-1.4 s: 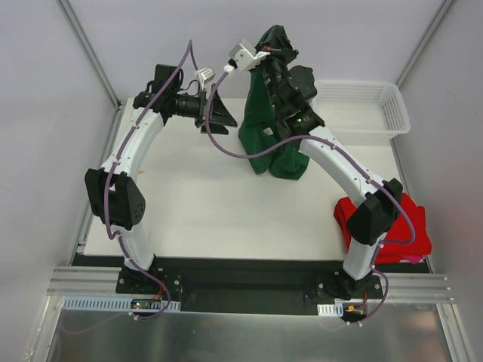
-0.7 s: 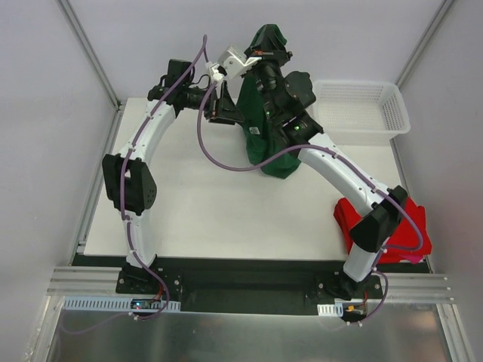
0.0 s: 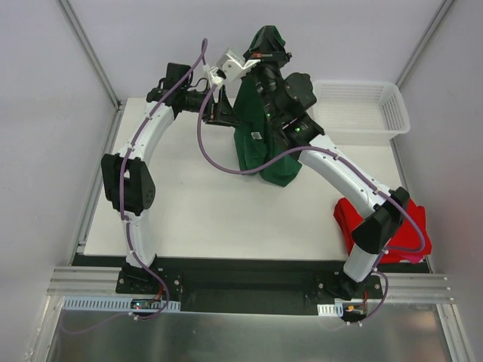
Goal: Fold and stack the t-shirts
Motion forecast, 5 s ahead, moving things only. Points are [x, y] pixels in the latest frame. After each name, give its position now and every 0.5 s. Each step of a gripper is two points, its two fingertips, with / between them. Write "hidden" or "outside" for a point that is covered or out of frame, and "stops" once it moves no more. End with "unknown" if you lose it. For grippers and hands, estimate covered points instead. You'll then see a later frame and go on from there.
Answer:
green t-shirt: [268, 119] [262, 120] [256, 120] [248, 119] [237, 111] [223, 105] [223, 107] [247, 131] [246, 122] [245, 114] [240, 135]
robot's left gripper: [232, 123]/[242, 120] [237, 115]/[247, 115] [239, 115]/[239, 115] [199, 87]/[200, 88] [184, 86]/[185, 87] [139, 66]/[140, 67] [126, 51]/[127, 52] [188, 65]/[189, 65] [156, 30]/[157, 30] [145, 57]/[146, 58] [155, 62]/[155, 63]
robot's right gripper: [264, 27]/[264, 27] [263, 27]/[263, 27] [267, 30]/[267, 30] [288, 57]/[288, 57] [303, 34]/[303, 34] [307, 23]/[307, 23] outside [291, 32]/[291, 32] [303, 5]/[303, 5] [308, 28]/[308, 28] [304, 16]/[304, 16]

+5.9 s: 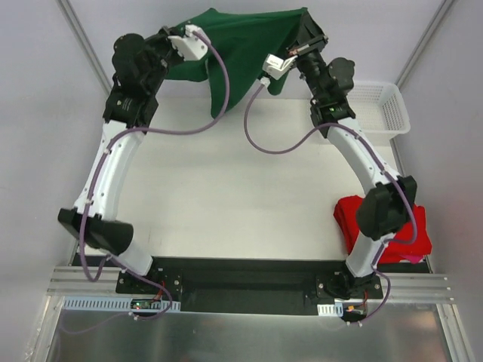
green t-shirt: [237, 50] [252, 116] [168, 102] [122, 98] [194, 94] [134, 90] [94, 134] [163, 185] [199, 201] stops
robot's left gripper: [161, 27]/[161, 28] [155, 62]/[156, 63] [76, 8]/[77, 9] outside [157, 1]/[158, 2] [63, 21]/[64, 22] [37, 15]/[38, 15] [219, 113]/[230, 137] [185, 106]/[207, 134] [175, 170]/[195, 185] [193, 146]/[210, 159]
robot's right gripper: [305, 12]/[305, 12] [317, 60]/[317, 60] [300, 122]/[300, 121] [301, 123]/[307, 95] [320, 110]/[329, 83] [318, 106]/[327, 78] [313, 103]/[321, 75] [314, 97]/[321, 69] [305, 99]/[317, 69] [283, 151]/[295, 137] [290, 178]/[296, 170]

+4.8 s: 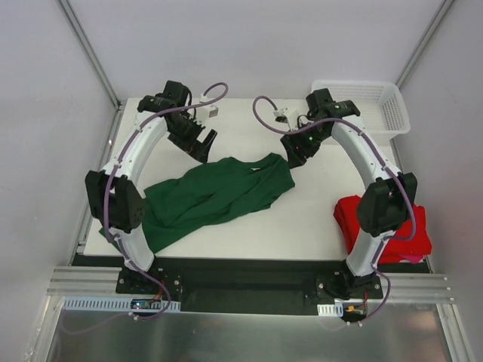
green t-shirt: [199, 201] [199, 201] [199, 201] [199, 200] [200, 196] [198, 187] [197, 179] [196, 172] stops
robot's left gripper: [188, 148]/[206, 162] [194, 151]/[210, 164] [195, 154]/[210, 167] [200, 165]/[208, 171] [201, 146]/[201, 146] [203, 127]/[204, 128] [205, 106]/[206, 106] [193, 75]/[200, 99] [180, 161]/[197, 179] [184, 178]/[202, 192] [184, 186]/[202, 200]
robot's right gripper: [290, 167]/[298, 158] [283, 194]/[292, 178] [283, 181]/[294, 160] [288, 175]/[298, 155] [285, 176]/[294, 158] [269, 183]/[276, 164] [272, 191]/[277, 173] [266, 183]/[271, 169] [263, 180]/[266, 171] [267, 178]/[269, 174] [271, 194]/[273, 187]

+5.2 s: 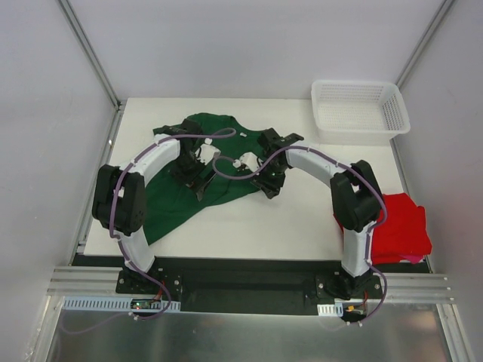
green t-shirt: [196, 172] [196, 172] [201, 174] [209, 177] [214, 179] [217, 180] [223, 179] [230, 177] [237, 175] stops
robot's left gripper: [182, 185]/[200, 198] [177, 183]/[195, 196] [176, 183]/[195, 196] [180, 182]/[198, 194] [180, 175]/[198, 189] [173, 197]/[190, 210] [157, 221]/[174, 238] [131, 208]/[148, 224] [124, 167]/[140, 185] [126, 143]/[142, 162] [160, 148]/[175, 164]
robot's right gripper: [269, 198]/[271, 191] [264, 189]/[266, 181] [267, 186]/[267, 186] [282, 183]/[282, 183] [282, 187]/[283, 177] [281, 178]/[285, 169] [274, 168]/[279, 159] [285, 167]/[289, 157] [295, 199]/[298, 189] [293, 170]/[299, 159] [274, 163]/[279, 154]

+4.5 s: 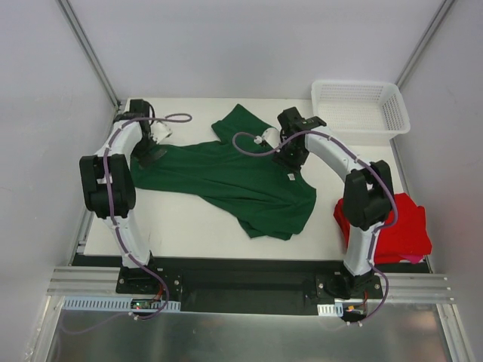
robot's left gripper: [126, 148]/[142, 167] [158, 144]/[174, 161] [157, 171]/[173, 187] [142, 173]/[159, 188] [137, 175]/[155, 190] [156, 188]/[170, 203] [162, 194]/[176, 209] [160, 202]/[172, 218] [170, 130]/[187, 147] [221, 152]/[232, 167] [224, 146]/[229, 165]
robot's right gripper: [294, 172]/[299, 161] [274, 162]/[280, 153] [279, 158]/[284, 147] [286, 156]/[290, 145] [282, 142]/[288, 131] [253, 138]/[259, 130] [255, 157]/[261, 151] [260, 155]/[268, 149] [274, 160]/[282, 152] [293, 185]/[299, 176] [292, 179]/[298, 169]

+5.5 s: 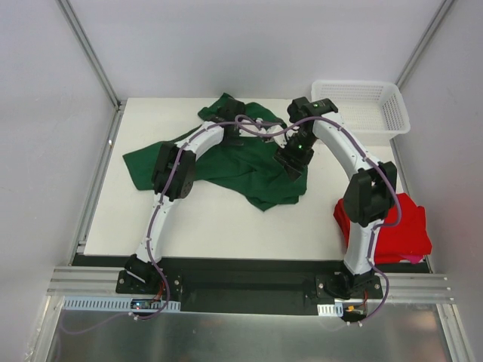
green t-shirt: [229, 155] [214, 146] [214, 146] [214, 146] [214, 146] [215, 147] [217, 150] [219, 152] stops
robot's left gripper: [221, 115]/[220, 137] [201, 106]/[203, 129] [199, 116]/[210, 138] [166, 145]/[181, 163] [165, 146]/[181, 164] [165, 149]/[181, 167] [165, 153]/[181, 170] [164, 156]/[180, 173] stops
robot's right gripper: [292, 182]/[297, 171] [285, 204]/[288, 193] [257, 201]/[259, 191] [253, 197]/[255, 188] [258, 198]/[259, 192] [252, 189]/[252, 189] [253, 205]/[253, 203] [250, 222]/[250, 220] [248, 217]/[248, 212] [245, 208]/[245, 203] [247, 214]/[247, 209]

